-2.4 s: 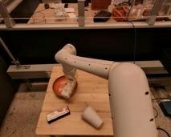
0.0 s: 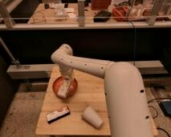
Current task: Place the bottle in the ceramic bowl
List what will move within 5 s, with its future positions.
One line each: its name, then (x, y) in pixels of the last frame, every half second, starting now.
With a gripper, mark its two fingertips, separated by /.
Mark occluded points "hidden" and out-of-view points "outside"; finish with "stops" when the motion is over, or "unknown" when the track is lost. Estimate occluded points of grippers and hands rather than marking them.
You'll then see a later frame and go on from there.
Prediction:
robot's right gripper: (73, 79)/(63, 77) (75, 79)/(61, 76) stops

